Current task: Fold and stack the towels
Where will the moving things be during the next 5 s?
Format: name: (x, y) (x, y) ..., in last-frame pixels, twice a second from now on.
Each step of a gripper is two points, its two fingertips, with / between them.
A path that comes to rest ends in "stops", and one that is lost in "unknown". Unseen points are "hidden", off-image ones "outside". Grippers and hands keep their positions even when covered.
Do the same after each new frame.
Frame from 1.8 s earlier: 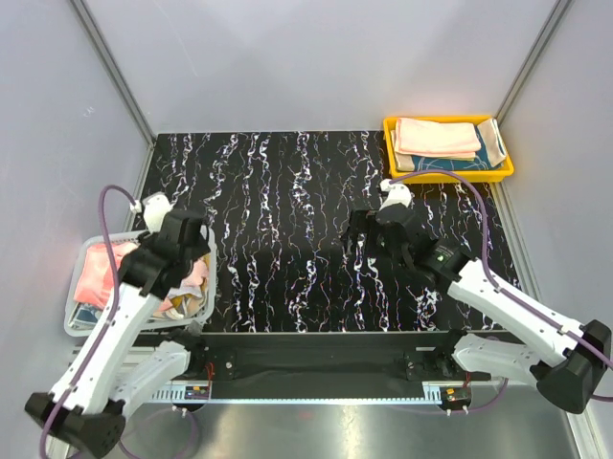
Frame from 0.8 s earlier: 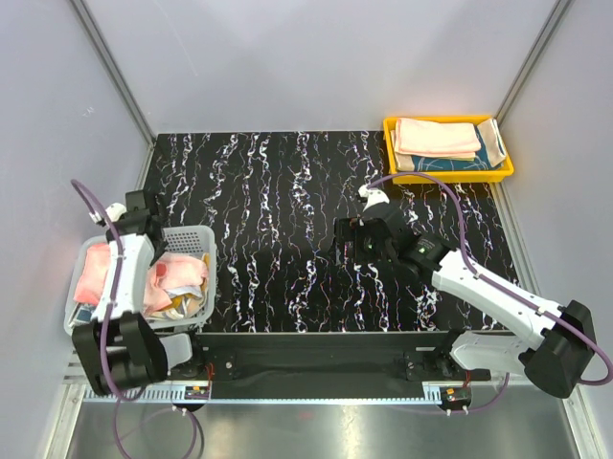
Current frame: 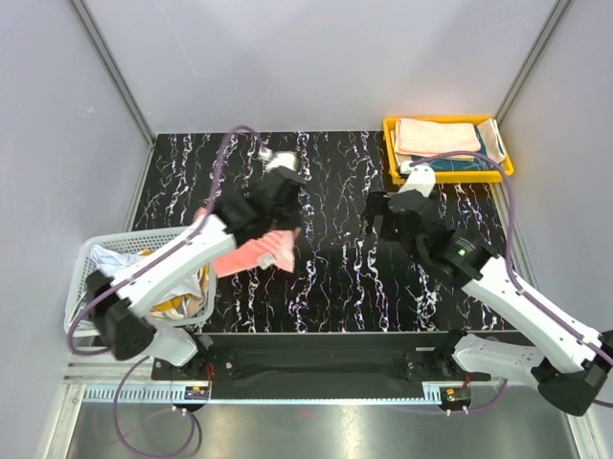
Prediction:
pink bunny towel: (247, 242) (316, 256) (315, 254) (315, 254) (315, 254) (315, 254) (315, 254) (316, 249) (325, 237) (336, 223) (330, 218)
robot's left gripper: (298, 217)/(298, 217) (333, 230)/(349, 229) (289, 226)/(296, 224) (284, 233)/(294, 231) (287, 240)/(297, 239) (294, 241)/(295, 241) (295, 240)/(296, 239) (294, 222)/(295, 221) (282, 188)/(283, 188) (273, 166)/(274, 166) (276, 155)/(277, 155)
robot's right gripper: (364, 214)/(399, 216) (381, 231)/(415, 236) (359, 272)/(381, 273) (347, 275)/(366, 277) (346, 281)/(367, 283) (348, 285)/(360, 286) (358, 286)/(358, 286) (371, 243)/(371, 243) (391, 196)/(391, 196) (411, 161)/(411, 161) (382, 144)/(382, 144)

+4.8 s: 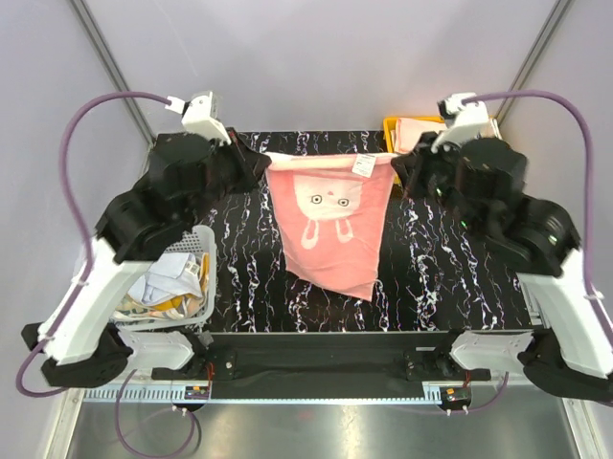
pink bunny towel: (331, 219) (328, 213) (324, 212) (325, 224) (325, 227) (325, 228) (325, 230) (325, 230) (324, 232) stops
robot's left gripper: (268, 158)/(269, 157) (282, 151)/(282, 151) (284, 163)/(285, 163) (288, 207)/(288, 207) (289, 218)/(289, 218) (285, 224)/(285, 224) (286, 230)/(287, 230) (284, 234)/(285, 234) (282, 246)/(283, 245) stops
robot's right gripper: (393, 158)/(393, 158) (367, 153)/(367, 153) (362, 158)/(362, 158) (367, 211)/(367, 211) (368, 218)/(368, 218) (365, 227)/(365, 227) (367, 230)/(367, 230) (366, 237)/(366, 237) (364, 248)/(364, 248) stops

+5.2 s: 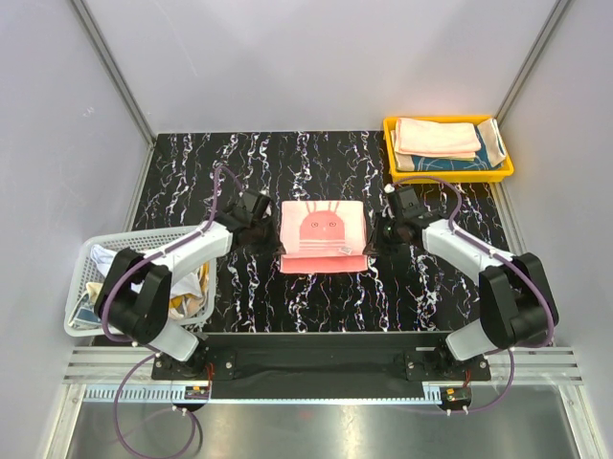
robot's left gripper: (283, 251)/(284, 251) (284, 267)/(285, 267) (284, 256)/(285, 255) (284, 268)/(284, 268) (276, 272)/(287, 270) (278, 219)/(288, 216) (273, 218)/(284, 216) (278, 214)/(289, 211) (281, 211)/(291, 208) (285, 210)/(288, 209) (289, 208)/(289, 208)
robot's right gripper: (365, 253)/(365, 253) (363, 269)/(363, 269) (365, 256)/(365, 256) (366, 272)/(366, 272) (364, 271)/(374, 274) (357, 219)/(368, 222) (359, 215)/(370, 218) (360, 215)/(369, 216) (360, 213)/(366, 214) stops

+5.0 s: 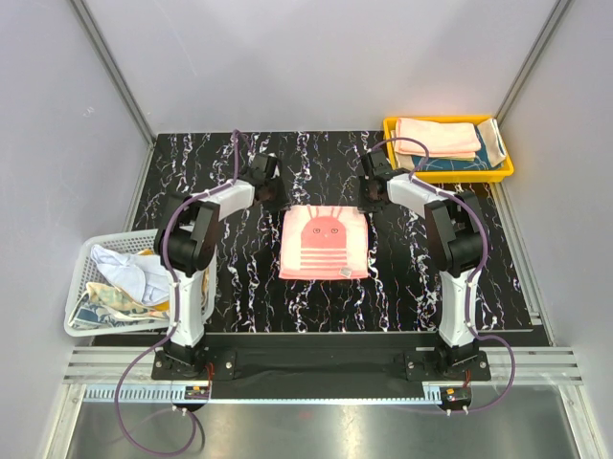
robot's left gripper: (289, 208)/(289, 208) (288, 193)/(288, 193) (281, 214)/(281, 214) (281, 223)/(281, 223) (283, 236)/(283, 236) (282, 241)/(286, 239) (282, 240)/(289, 237) (285, 238)/(290, 237) (285, 242)/(287, 241) (282, 246)/(286, 245) (278, 250)/(284, 248)
robot's right gripper: (362, 212)/(362, 212) (364, 199)/(364, 199) (368, 212)/(368, 212) (370, 227)/(370, 227) (369, 243)/(371, 244) (367, 242)/(374, 244) (364, 242)/(371, 244) (363, 239)/(369, 241) (363, 242)/(367, 243) (364, 251)/(367, 252) (365, 252)/(367, 253)

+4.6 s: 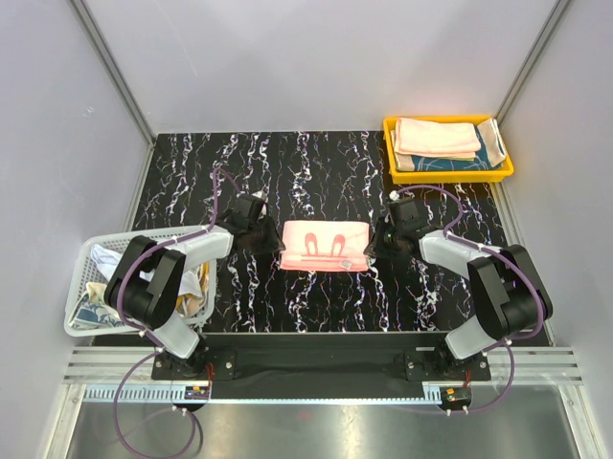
pink bunny towel: (325, 246) (325, 246) (325, 246) (325, 246) (326, 246) (325, 249) (325, 250) (325, 250) (325, 250) (329, 243) (338, 223)
robot's left gripper: (281, 248)/(285, 247) (279, 249)/(285, 248) (284, 248)/(284, 248) (284, 243)/(284, 243) (283, 236)/(283, 236) (280, 254)/(280, 254) (272, 256)/(282, 253) (312, 243)/(319, 243) (321, 259)/(326, 258) (319, 258)/(325, 258) (293, 209)/(300, 208)
robot's right gripper: (365, 252)/(367, 253) (364, 252)/(368, 253) (366, 253)/(366, 253) (367, 249)/(367, 249) (370, 246)/(370, 246) (370, 264)/(370, 264) (369, 259)/(379, 263) (365, 252)/(375, 256) (359, 250)/(369, 254) (362, 249)/(362, 249) (371, 219)/(371, 219)

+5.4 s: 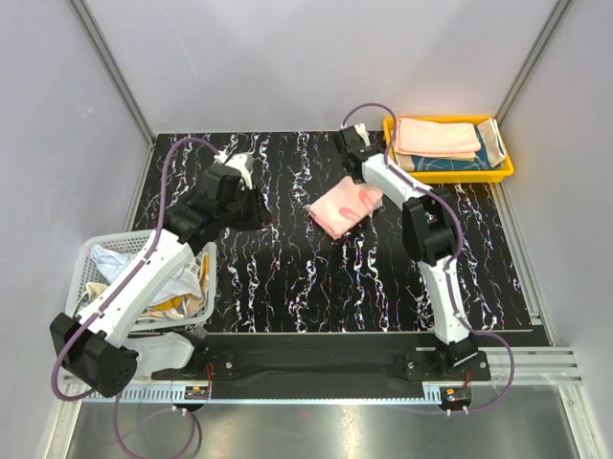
pink bunny towel: (346, 206) (374, 156) (395, 136) (412, 126) (429, 131) (438, 137) stops
pale blue-white towel: (147, 273) (147, 273) (147, 273) (147, 273) (147, 273) (147, 273) (147, 273) (147, 273) (147, 273) (153, 267) (182, 226)
robot's left gripper: (265, 218)/(273, 218) (250, 224)/(259, 224) (247, 227)/(255, 227) (250, 228)/(257, 228) (251, 229)/(258, 229) (249, 230)/(257, 230) (214, 230)/(230, 225) (130, 271)/(144, 251) (132, 273)/(139, 261) (141, 250)/(141, 249) (213, 157)/(213, 157)
robot's right gripper: (372, 178)/(372, 178) (405, 138)/(405, 138) (427, 116)/(427, 116) (438, 109)/(438, 109) (465, 117)/(466, 117) (446, 122)/(475, 123) (389, 130)/(418, 138) (325, 213)/(353, 214) (324, 212)/(351, 213) (324, 210)/(351, 211) (330, 198)/(359, 199)

